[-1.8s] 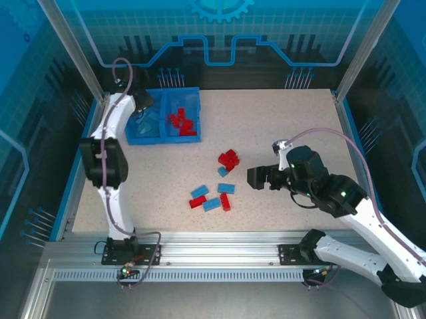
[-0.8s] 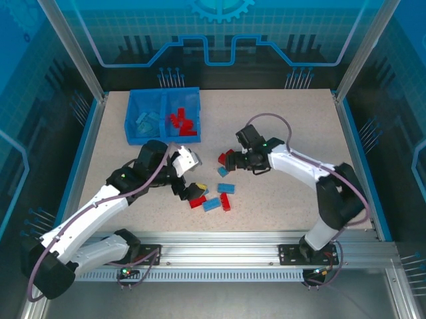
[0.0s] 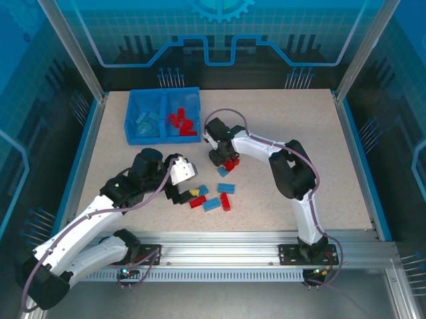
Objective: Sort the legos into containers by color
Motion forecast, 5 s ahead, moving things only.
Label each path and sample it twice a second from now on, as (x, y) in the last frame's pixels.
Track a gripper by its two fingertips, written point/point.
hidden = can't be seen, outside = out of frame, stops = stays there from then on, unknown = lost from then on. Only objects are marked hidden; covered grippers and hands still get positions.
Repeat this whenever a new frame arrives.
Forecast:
small red lego brick: hidden (224, 161) hidden hidden (179, 126) stops
robot's left gripper: (188, 164)/(197, 190) (185, 163)/(195, 188) (164, 146)/(183, 166) (131, 136)/(158, 146) (129, 136)/(157, 145) (141, 139)/(166, 148) (188, 156)/(210, 154) (205, 173)/(223, 173) (216, 170)/(227, 175) (217, 166)/(223, 169) (153, 105)/(161, 103)
robot's right gripper: (217, 160)/(225, 154) (219, 161)/(223, 157) (202, 134)/(207, 131) (173, 107)/(179, 103) (168, 116)/(178, 110) (200, 114)/(218, 103) (260, 173)/(282, 166) (259, 180)/(281, 177) (258, 180)/(280, 178) (255, 182)/(276, 180) (253, 180)/(275, 178)

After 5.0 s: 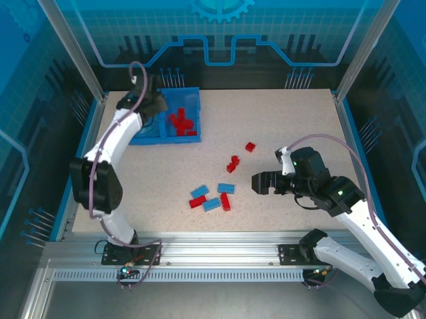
small red lego brick: (231, 167) (231, 167) (231, 167) hidden hidden hidden hidden hidden hidden hidden (173, 112)
robot's left gripper: (153, 105)/(160, 103) (144, 116)/(153, 111) (143, 117)/(153, 111) (191, 145)/(204, 149) (218, 163)/(230, 173) (224, 164)/(235, 172) (225, 166)/(229, 169) (180, 107)/(185, 108) (173, 105)/(182, 104) (178, 111)/(189, 109) (205, 167)/(228, 171)
robot's right gripper: (253, 180)/(275, 178) (257, 180)/(279, 178) (252, 177)/(274, 176) (246, 168)/(270, 168) (250, 156)/(272, 160) (264, 164)/(286, 172) (265, 165)/(286, 174) stops

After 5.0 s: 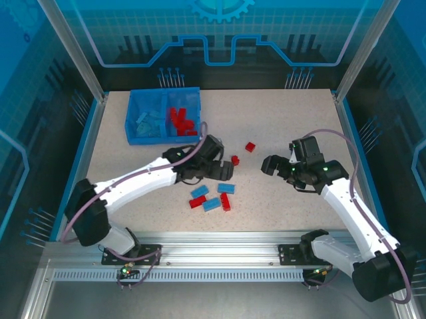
long blue lego brick: (226, 188) hidden hidden hidden hidden hidden (149, 120) stops
robot's left gripper: (205, 166)/(228, 170) (212, 184)/(234, 187) (215, 188)/(232, 190) (211, 168)/(227, 168) (147, 108)/(160, 100) (146, 117)/(156, 107) (140, 119)/(152, 106) (153, 113)/(171, 112) (181, 162)/(191, 185) (182, 163)/(190, 188) (159, 145)/(179, 164)
robot's right gripper: (266, 167)/(287, 176) (269, 166)/(290, 176) (270, 167)/(291, 177) (263, 167)/(282, 175) (253, 169)/(271, 174) (246, 170)/(266, 173) (247, 166)/(269, 171) (247, 142)/(270, 149) (243, 142)/(259, 147) (247, 148)/(255, 151) (229, 127)/(236, 127)

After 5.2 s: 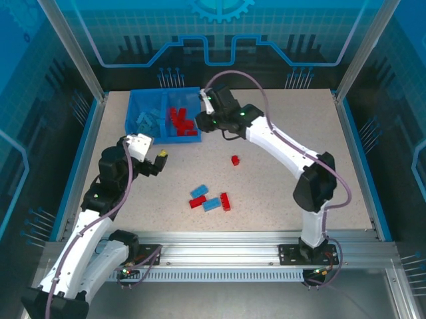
long blue lego brick: (200, 191) (200, 191) (200, 191) (200, 191) (200, 191) (200, 191) (199, 186) (198, 176) (190, 162) (174, 141) (158, 120)
robot's left gripper: (137, 139)/(162, 151) (128, 138)/(155, 148) (127, 138)/(155, 147) (133, 139)/(159, 149) (188, 157)/(205, 170) (194, 180)/(209, 189) (197, 187)/(208, 194) (199, 186)/(205, 189) (179, 138)/(186, 139) (142, 100)/(148, 98) (143, 105)/(153, 101)
robot's right gripper: (201, 121)/(207, 119) (178, 118)/(183, 115) (169, 121)/(178, 118) (185, 119)/(199, 113) (237, 178)/(255, 167) (245, 187)/(262, 177) (246, 185)/(264, 176) (246, 185)/(264, 177) (246, 184)/(264, 176) (246, 180)/(265, 174) (249, 177)/(269, 173)

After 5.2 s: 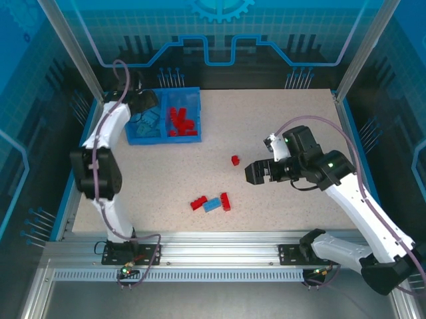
small red lego brick: (235, 160) (235, 160) (235, 160) (235, 160) hidden hidden hidden (189, 113) stops
robot's left gripper: (142, 105)/(153, 100) (171, 135)/(185, 144) (172, 176)/(185, 198) (170, 169)/(184, 190) (146, 158)/(168, 175) (140, 159)/(163, 173) (143, 159)/(166, 175) (143, 159)/(166, 174) (161, 163)/(179, 181) (206, 192)/(206, 219) (216, 190)/(218, 213)
robot's right gripper: (247, 174)/(268, 171) (231, 166)/(252, 160) (226, 160)/(240, 155) (232, 158)/(236, 156) (203, 139)/(207, 137) (183, 107)/(186, 104) (182, 107)/(189, 100) (182, 99)/(194, 89) (215, 153)/(233, 135) (251, 182)/(272, 172) (257, 180)/(277, 173)

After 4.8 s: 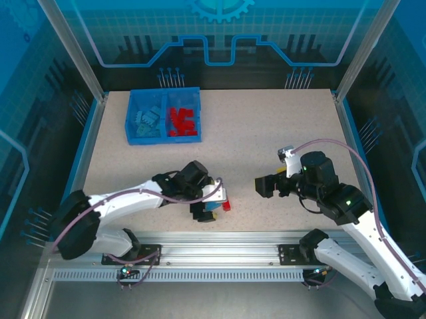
long blue lego brick: (212, 205) (212, 205) hidden hidden hidden hidden hidden hidden hidden (150, 118) (150, 118)
robot's left gripper: (214, 191)/(215, 215) (213, 194)/(215, 213) (215, 201)/(215, 211) (218, 193)/(219, 201) (185, 129)/(192, 132) (141, 106)/(147, 103) (142, 118)/(150, 114) (133, 109)/(145, 103) (174, 150)/(185, 167) (185, 181)/(187, 209) (185, 177)/(188, 205)
robot's right gripper: (256, 179)/(277, 171) (258, 180)/(278, 173) (259, 181)/(280, 175) (261, 180)/(282, 175) (258, 177)/(278, 172) (257, 174)/(277, 171) (258, 173)/(278, 170) (248, 172)/(268, 172) (226, 191)/(244, 188) (220, 202)/(233, 199) (224, 200)/(229, 198)

